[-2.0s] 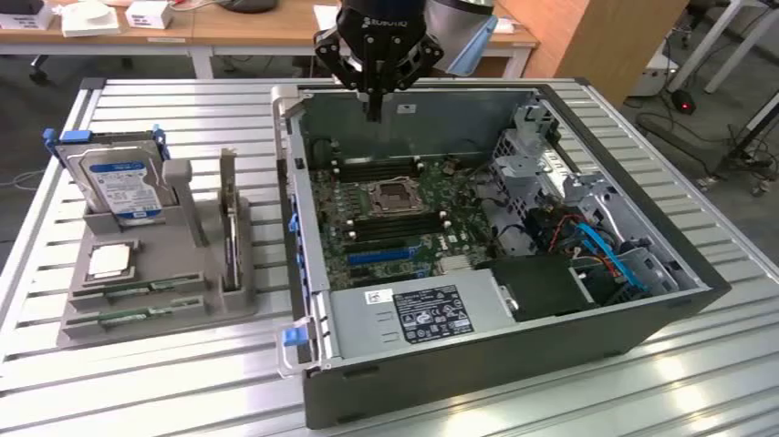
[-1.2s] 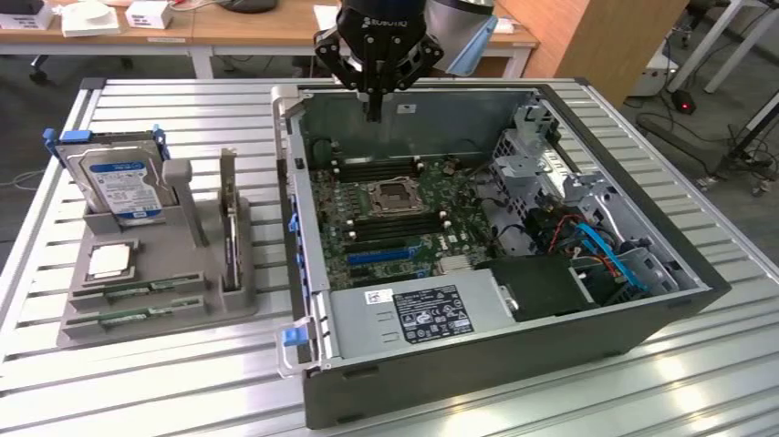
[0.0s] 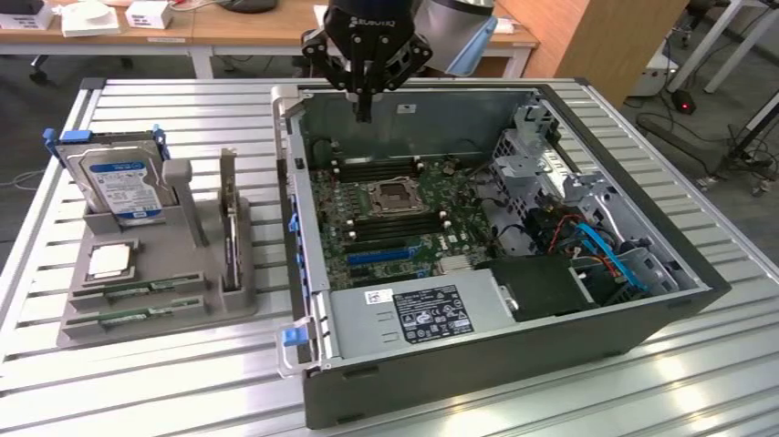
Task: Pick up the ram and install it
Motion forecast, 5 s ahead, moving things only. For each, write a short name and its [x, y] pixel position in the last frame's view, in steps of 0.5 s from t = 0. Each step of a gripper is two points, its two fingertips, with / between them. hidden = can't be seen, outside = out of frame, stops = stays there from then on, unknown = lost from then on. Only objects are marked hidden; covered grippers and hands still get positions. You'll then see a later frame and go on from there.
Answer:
gripper: [362, 117]/[362, 117] [353, 118]/[353, 118] [343, 118]/[343, 118] [330, 119]/[330, 119] [319, 119]/[319, 119] [310, 120]/[310, 120] [297, 121]/[297, 121] [283, 121]/[283, 121] [269, 122]/[269, 122] [255, 123]/[255, 123] [240, 124]/[240, 124]

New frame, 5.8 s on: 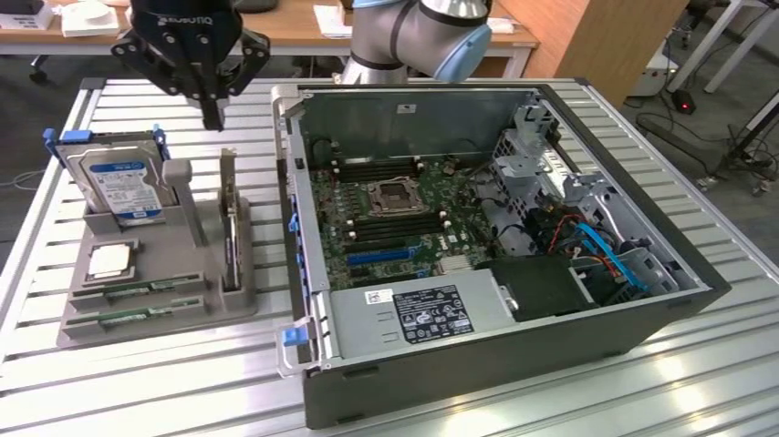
gripper: [218, 125]/[218, 125] [205, 125]/[205, 125] [192, 126]/[192, 126] [179, 126]/[179, 126] [167, 127]/[167, 127] [157, 127]/[157, 127] [155, 127]/[155, 127] [150, 127]/[150, 127] [139, 128]/[139, 128] [127, 128]/[127, 128] [118, 128]/[118, 128]

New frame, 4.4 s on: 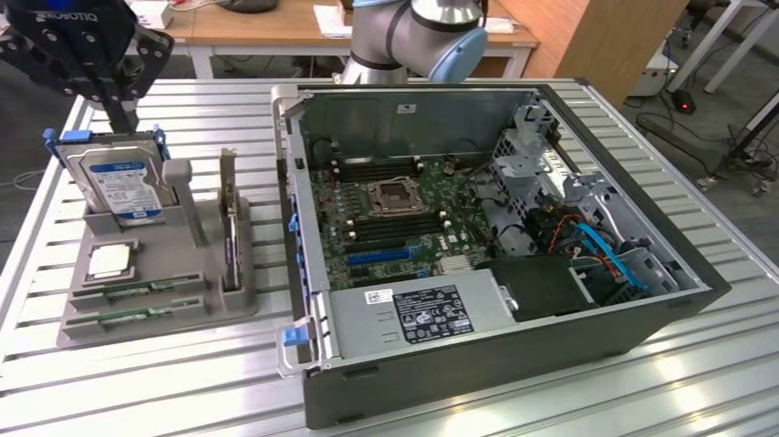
gripper: [129, 128]/[129, 128] [118, 128]/[118, 128] [117, 128]/[117, 128] [117, 129]/[117, 129] [116, 133]/[116, 133] [116, 135]/[116, 135] [115, 137]/[115, 137] [114, 140]/[114, 140] [113, 143]/[113, 143] stops

